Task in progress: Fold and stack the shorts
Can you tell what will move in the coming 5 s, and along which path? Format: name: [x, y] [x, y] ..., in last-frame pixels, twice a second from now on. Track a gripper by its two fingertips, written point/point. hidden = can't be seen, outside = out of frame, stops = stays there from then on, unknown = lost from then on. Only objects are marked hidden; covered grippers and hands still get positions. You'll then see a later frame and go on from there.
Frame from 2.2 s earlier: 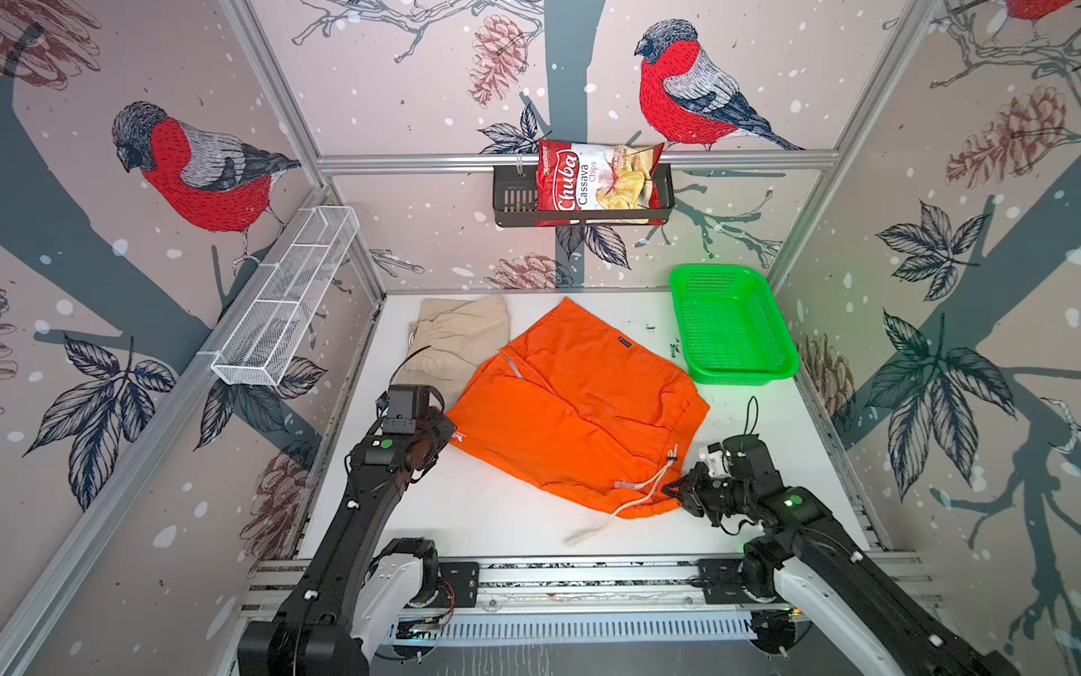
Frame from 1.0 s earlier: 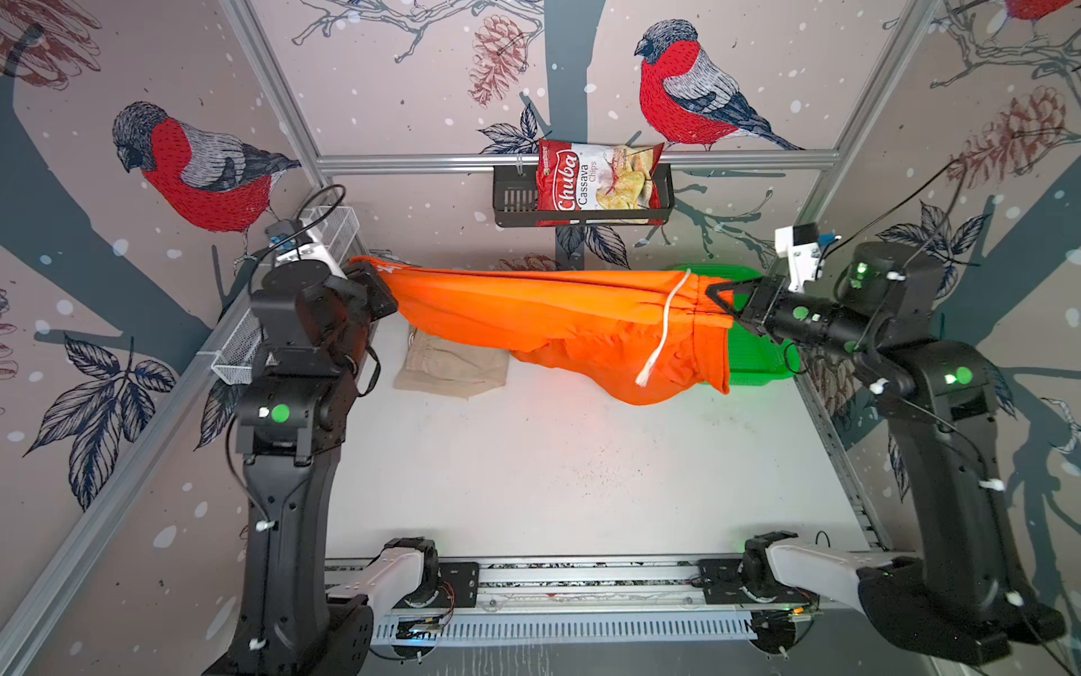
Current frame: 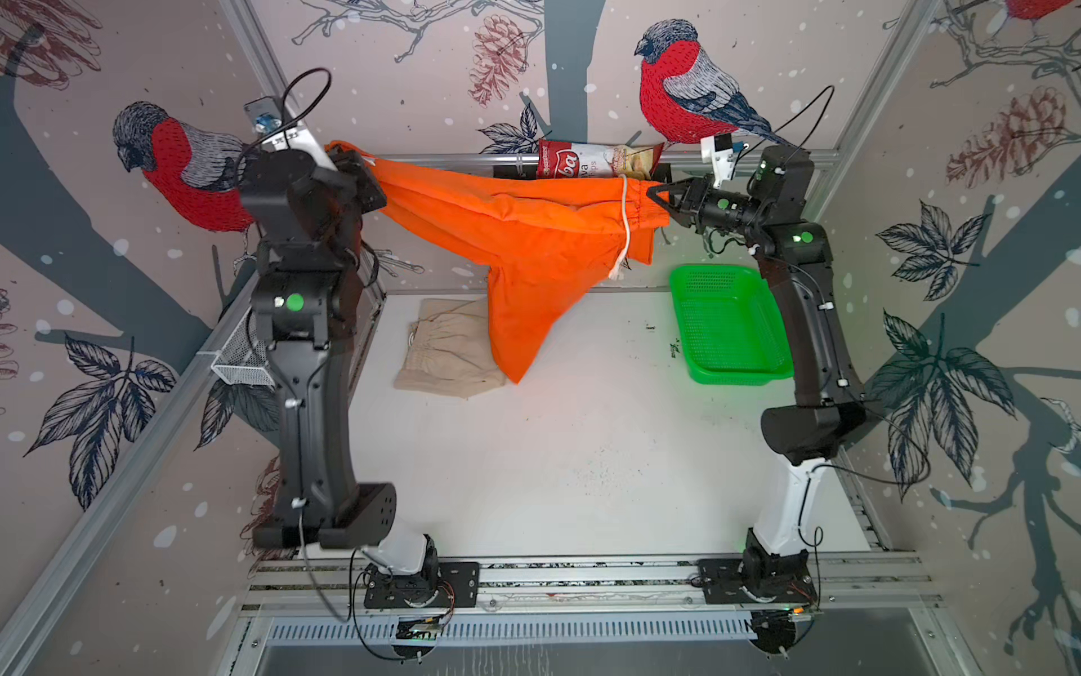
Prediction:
orange shorts: [527, 235] [544, 336] [571, 387] [582, 405] [588, 417] [591, 414] [588, 409] [581, 420] [575, 433] stops
robot's left gripper: [336, 151]/[337, 151] [394, 358]/[394, 357] [403, 407]/[404, 406] [411, 414]/[412, 414] [423, 414]/[424, 414] [438, 420]/[438, 419] [436, 443]/[437, 442] [426, 447]/[443, 426] [449, 442]/[462, 426] [464, 440]/[476, 429] [469, 429]/[479, 422]
robot's right gripper: [648, 191]/[649, 193] [657, 361]/[658, 362] [658, 449]/[659, 451] [660, 489]/[661, 491] [671, 507]/[673, 509] [682, 494]/[684, 496] [673, 466]/[674, 467] [689, 435]/[708, 447] [625, 461]/[638, 467] stops

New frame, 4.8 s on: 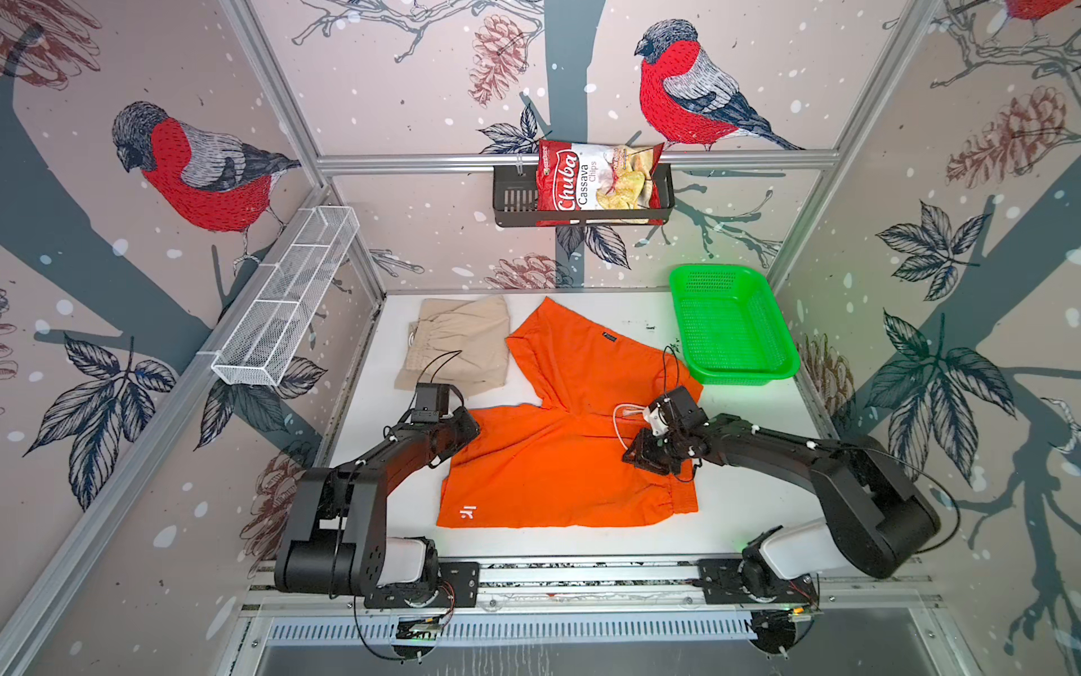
orange shorts: [574, 431] [576, 431] [586, 439] stops
robot's left gripper: [467, 435]/[478, 426] [475, 419]/[475, 418] [472, 425]/[481, 418] [484, 435]/[495, 428] [489, 441]/[500, 435] [502, 437]/[502, 436] [491, 403]/[492, 403] [477, 405]/[491, 397] [472, 394]/[488, 385] [473, 389]/[489, 380] [476, 384]/[491, 375]
robot's right gripper: [626, 462]/[637, 467] [630, 464]/[641, 469] [649, 461]/[660, 467] [645, 443]/[659, 448] [635, 453]/[648, 458] [634, 454]/[647, 459] [635, 455]/[649, 460] [633, 424]/[652, 431] [579, 375]/[599, 377] [556, 356]/[576, 356] [538, 355]/[556, 354]

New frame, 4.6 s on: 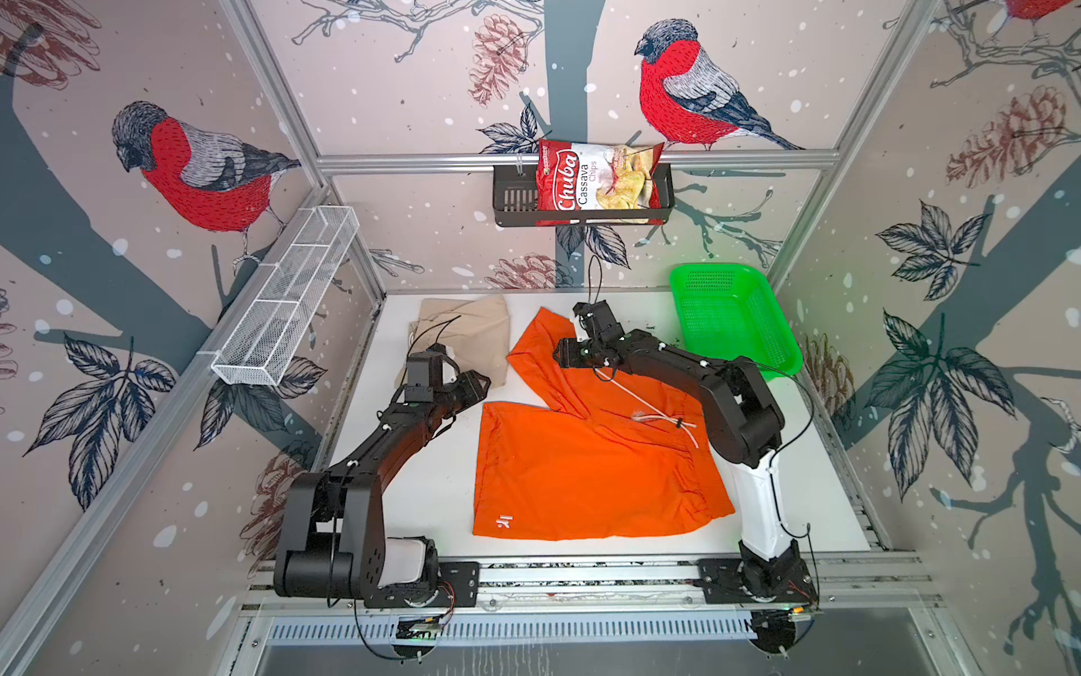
robot's left gripper: [474, 390]/[489, 381] [476, 384]/[492, 375] [477, 381]/[492, 372] [478, 372]/[492, 363] [478, 358]/[493, 350] [489, 332]/[506, 329] [515, 347]/[533, 350] [526, 348]/[540, 350] [528, 358]/[533, 359] [513, 353]/[513, 354] [490, 360]/[504, 363]
robot's right gripper: [552, 355]/[572, 355] [536, 358]/[553, 356] [532, 358]/[541, 357] [528, 357]/[529, 356] [528, 368]/[529, 368] [525, 366]/[532, 364] [575, 356]/[587, 357] [581, 357]/[594, 359] [583, 349]/[595, 352] [585, 346]/[596, 349] [574, 348]/[589, 351]

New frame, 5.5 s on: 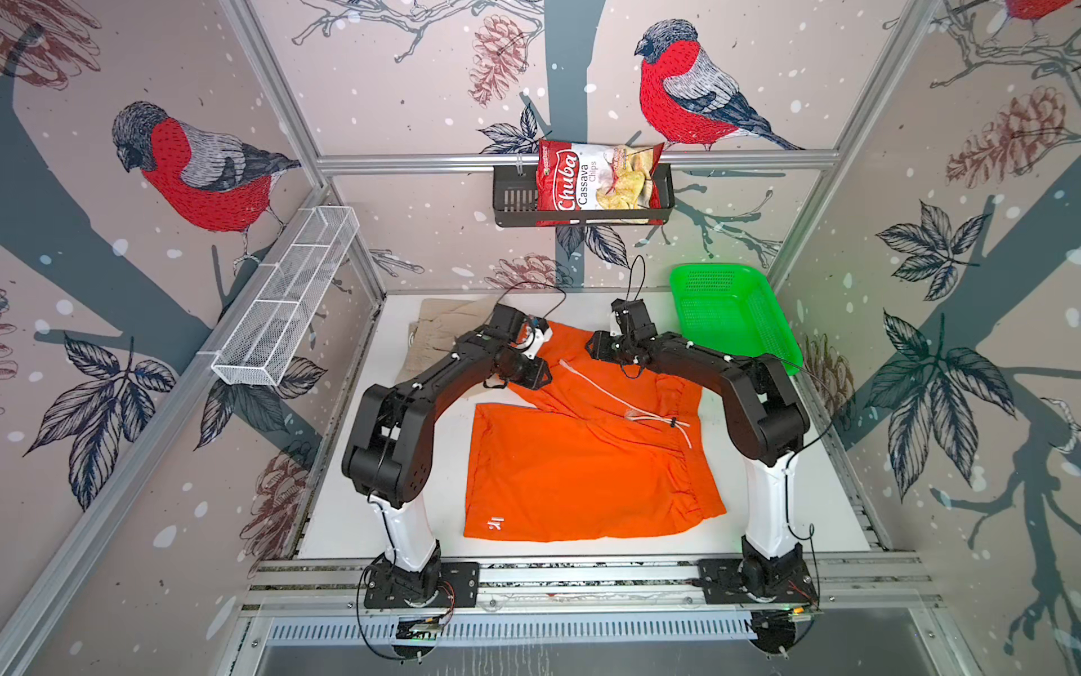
robot's left gripper: [541, 376]/[552, 380] [556, 388]/[565, 391] [519, 377]/[532, 380] [518, 359]/[532, 359] [512, 361]/[530, 360] [488, 375]/[515, 369] [491, 421]/[517, 410] [497, 427]/[521, 416] [500, 431]/[523, 419] [500, 431]/[525, 417] [492, 439]/[518, 415]
robot's right gripper: [585, 346]/[600, 349] [591, 345]/[605, 349] [601, 344]/[617, 348] [563, 379]/[580, 380] [569, 410]/[586, 410] [587, 388]/[605, 390] [665, 423]/[680, 436] [696, 470]/[714, 493] [696, 490]/[716, 514] [686, 502]/[692, 514] [689, 504]/[691, 506]

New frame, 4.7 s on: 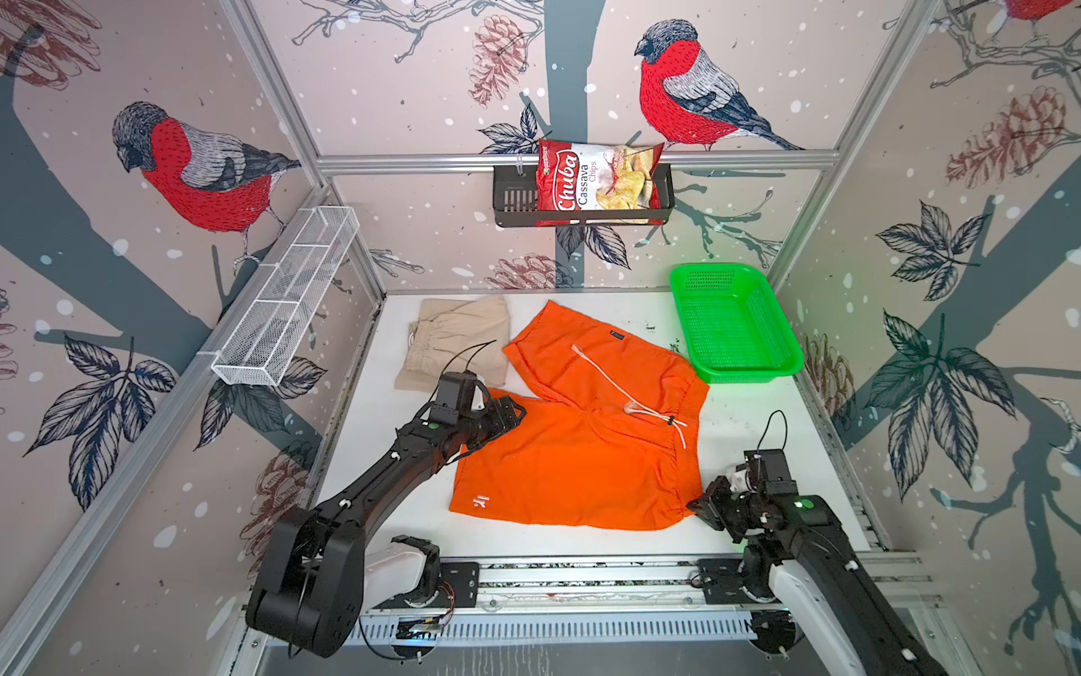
orange shorts: [586, 428] [586, 428] [586, 428] [586, 428] [586, 428] [586, 428] [587, 426] [592, 420] [599, 411] stops
robot's left gripper: [499, 428]/[524, 412] [483, 450]/[510, 420] [466, 489]/[488, 450] [460, 508]/[479, 467] [456, 516]/[471, 479] [457, 523]/[468, 498] [465, 516]/[466, 512] [459, 481]/[459, 481] [446, 433]/[447, 433] [448, 384]/[449, 383] [463, 336]/[464, 336]
robot's right gripper: [688, 506]/[689, 508] [691, 504]/[692, 506] [692, 504]/[694, 506] [693, 504]/[694, 506] [693, 505]/[694, 507] [693, 505]/[694, 507] [694, 504]/[695, 506] [699, 501]/[700, 503] [702, 502]/[703, 504] [700, 490]/[702, 492] [699, 485]/[701, 486]

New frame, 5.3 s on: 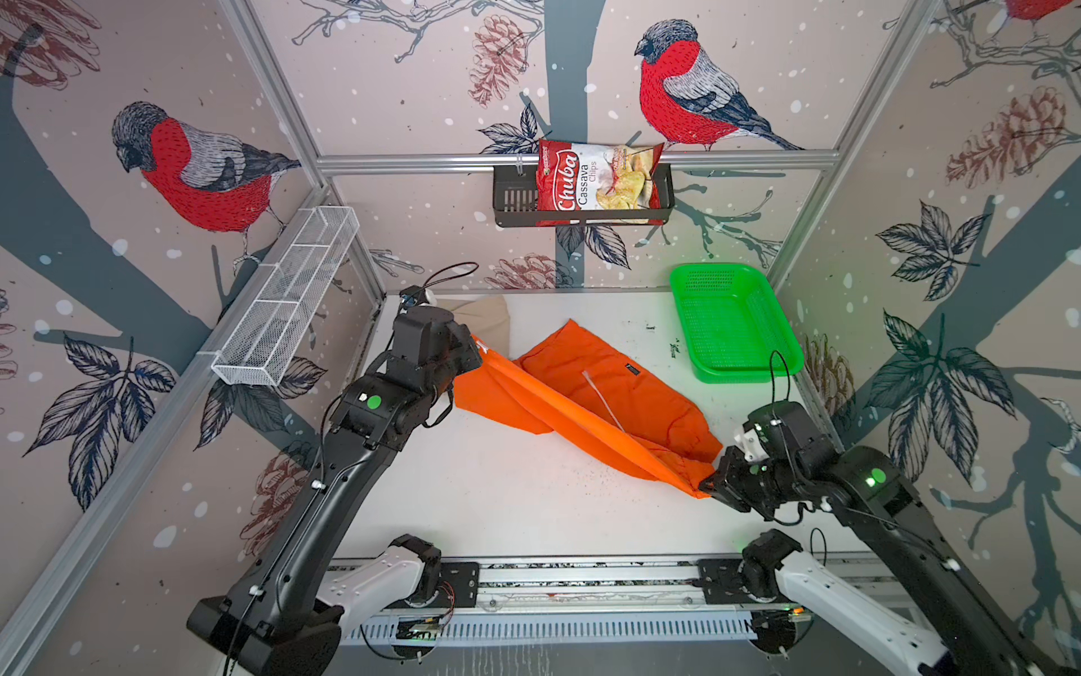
orange shorts: [595, 404] [601, 401] [601, 401] [610, 399] [616, 400] [621, 401] [625, 407] [622, 428] stops
robot's left gripper: [460, 336]/[461, 336] [496, 305]/[497, 305] [525, 300]/[525, 300] [555, 309]/[564, 308] [546, 307]/[571, 305] [549, 377]/[554, 377] [542, 415]/[545, 414] [545, 414]/[551, 413] [573, 389]/[576, 389] [559, 346]/[564, 345] [547, 424]/[549, 424]
robot's right gripper: [700, 486]/[702, 488] [703, 463]/[705, 464] [704, 459]/[706, 460] [714, 447]/[728, 459] [741, 395]/[760, 413] [652, 435]/[664, 444] [687, 458]/[700, 471] [662, 429]/[676, 438] [636, 445]/[649, 453] [642, 441]/[655, 450] [613, 389]/[625, 395]

